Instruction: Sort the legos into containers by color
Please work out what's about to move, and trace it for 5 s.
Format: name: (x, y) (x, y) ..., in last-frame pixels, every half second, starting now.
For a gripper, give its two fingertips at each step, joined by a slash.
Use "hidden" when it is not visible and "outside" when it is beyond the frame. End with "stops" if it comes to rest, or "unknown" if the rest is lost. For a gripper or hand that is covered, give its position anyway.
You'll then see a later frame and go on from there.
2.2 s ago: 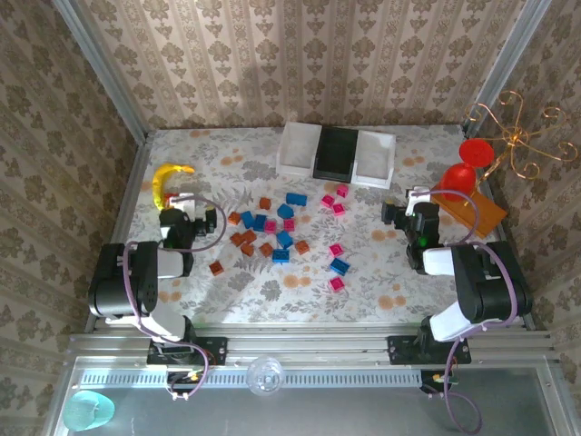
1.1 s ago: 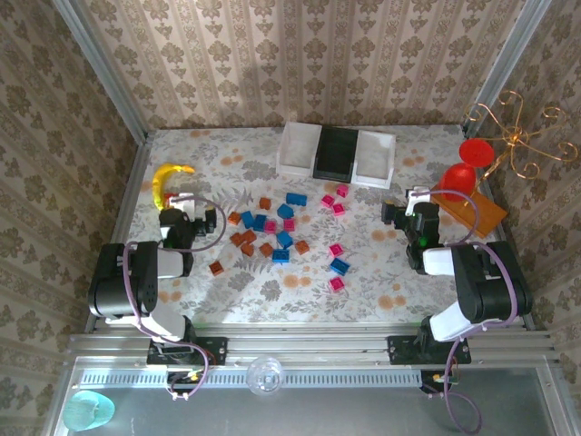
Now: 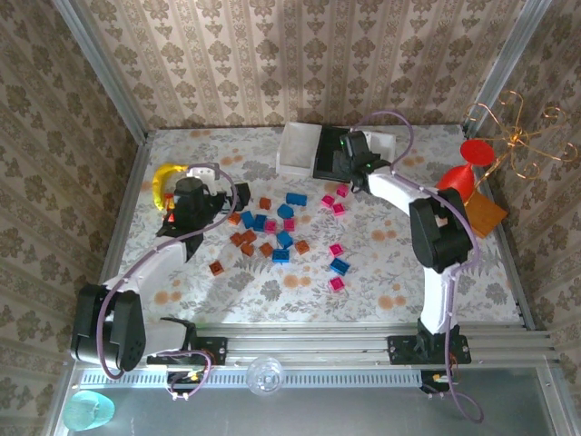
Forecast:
white and black three-bin tray: (336, 154) (324, 156) (309, 158) stops
brown lego brick: (234, 218) (234, 218) (234, 218) hidden hidden hidden hidden hidden hidden (278, 163) (278, 163)
robot's left gripper: (215, 186)/(244, 185) (213, 190)/(243, 188) (212, 198)/(241, 195) (216, 205)/(245, 202) (213, 226)/(238, 222) (219, 221)/(238, 219) (223, 216)/(238, 215) (230, 210)/(238, 210) (263, 160)/(275, 161) (248, 181)/(269, 183) (259, 201)/(273, 203)
robot's right gripper: (344, 158)/(369, 160) (349, 154)/(362, 155) (325, 160)/(334, 159) (325, 166)/(347, 163) (337, 212)/(362, 209) (334, 208)/(359, 206) (333, 209)/(358, 206) (336, 212)/(361, 210) (334, 204)/(359, 202) (340, 211)/(365, 210) (337, 212)/(363, 210)

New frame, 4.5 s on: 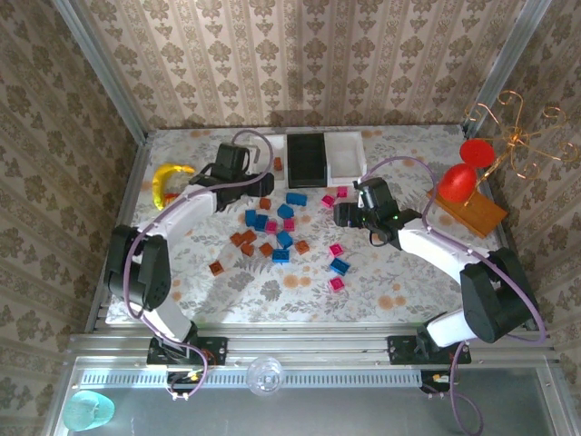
brown lego brick: (265, 203) (265, 203) (265, 203) hidden (263, 175) (263, 173) (263, 173) (263, 173) hidden hidden hidden
robot's left gripper: (248, 180)/(269, 182) (258, 201)/(273, 203) (264, 199)/(273, 200) (263, 152)/(274, 154) (241, 169)/(263, 170) (241, 214)/(261, 215) (244, 210)/(257, 211) (241, 210)/(252, 210) (240, 216)/(250, 216) (269, 173)/(279, 174) (297, 142)/(312, 146)
robot's right gripper: (340, 211)/(365, 210) (337, 212)/(363, 210) (338, 213)/(363, 211) (337, 212)/(362, 211) (331, 218)/(356, 214) (318, 226)/(341, 221) (319, 225)/(343, 220) (319, 225)/(343, 220) (319, 225)/(343, 220) (345, 206)/(371, 206) (348, 203)/(375, 204)

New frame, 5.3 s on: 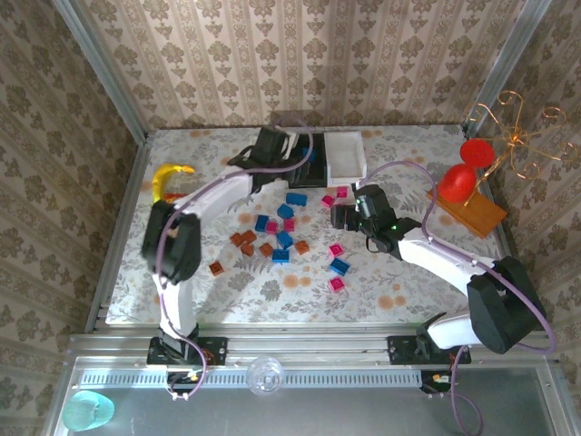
rounded blue lego brick: (285, 212) hidden hidden hidden hidden (299, 159) (299, 159) (299, 159) (299, 159) (299, 159) hidden
robot's left gripper: (280, 160)/(303, 166) (273, 208)/(293, 216) (281, 209)/(290, 213) (294, 159)/(305, 163) (289, 151)/(309, 157) (245, 204)/(270, 209) (230, 207)/(255, 208) (226, 204)/(251, 205) (227, 205)/(252, 206) (231, 205)/(256, 205) (234, 206)/(259, 207)
robot's right gripper: (338, 211)/(364, 209) (339, 215)/(365, 213) (339, 216)/(365, 214) (339, 214)/(366, 212) (337, 215)/(363, 213) (305, 224)/(333, 218) (283, 204)/(310, 203) (284, 201)/(309, 201) (291, 202)/(309, 201) (301, 171)/(320, 172) (300, 162)/(326, 160)

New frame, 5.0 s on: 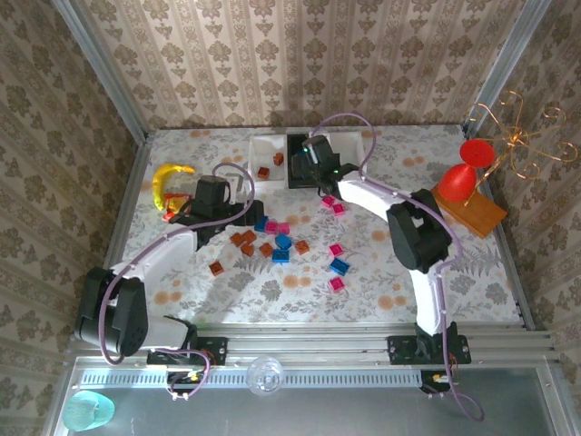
blue lego brick: (261, 223) hidden (261, 223) hidden hidden hidden hidden (310, 163) stops
robot's left gripper: (234, 206)/(259, 207) (246, 221)/(266, 223) (244, 226)/(260, 229) (247, 226)/(265, 230) (251, 221)/(268, 225) (260, 207)/(268, 208) (294, 153)/(303, 155) (293, 156)/(311, 161) (271, 192)/(291, 196) (265, 200)/(285, 203) (266, 198)/(286, 201)
robot's right gripper: (300, 161)/(326, 160) (315, 219)/(342, 212) (318, 223)/(345, 216) (320, 225)/(348, 218) (323, 225)/(350, 219) (329, 221)/(358, 216) (339, 205)/(371, 204) (338, 221)/(368, 220) (331, 213)/(352, 210) (333, 214)/(342, 212) (340, 168)/(349, 168)

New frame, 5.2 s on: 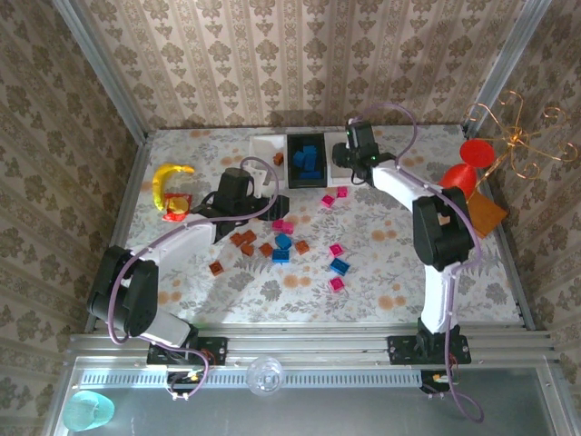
pink lego brick: (341, 192) (341, 192) hidden hidden hidden hidden hidden (338, 161) (338, 158) (337, 154) (336, 152)
robot's left gripper: (266, 198)/(287, 202) (264, 200)/(285, 204) (262, 205)/(283, 209) (262, 205)/(283, 209) (261, 206)/(283, 210) (262, 206)/(283, 210) (265, 203)/(286, 207) (267, 204)/(288, 208) (260, 211)/(282, 215) stops
robot's right gripper: (339, 151)/(348, 152) (339, 156)/(358, 158) (336, 194)/(355, 194) (336, 184)/(350, 185) (337, 190)/(350, 190) (343, 196)/(352, 196) (341, 155)/(349, 155) (336, 147)/(353, 149) (316, 203)/(340, 199) (312, 202)/(335, 194) (317, 207)/(328, 202)

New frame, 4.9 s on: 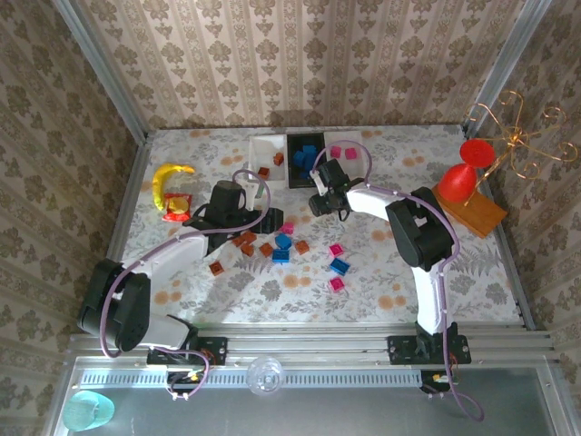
pink lego brick: (336, 250) (336, 250) (336, 250) (336, 250) (336, 250) hidden hidden hidden (345, 162) (350, 162) (350, 162)
robot's left gripper: (259, 211)/(281, 215) (263, 213)/(285, 217) (276, 210)/(297, 215) (267, 211)/(289, 216) (251, 225)/(274, 229) (253, 227)/(276, 231) (261, 222)/(284, 226) (275, 207)/(296, 211) (272, 210)/(294, 214) (265, 217)/(287, 223) (284, 223)/(300, 229)
robot's right gripper: (316, 207)/(329, 201) (321, 207)/(330, 204) (339, 151)/(350, 152) (342, 164)/(362, 165) (326, 234)/(349, 227) (327, 251)/(342, 245) (335, 223)/(344, 221) (344, 153)/(354, 154) (338, 149)/(355, 150) (333, 198)/(355, 196) (341, 213)/(364, 210)

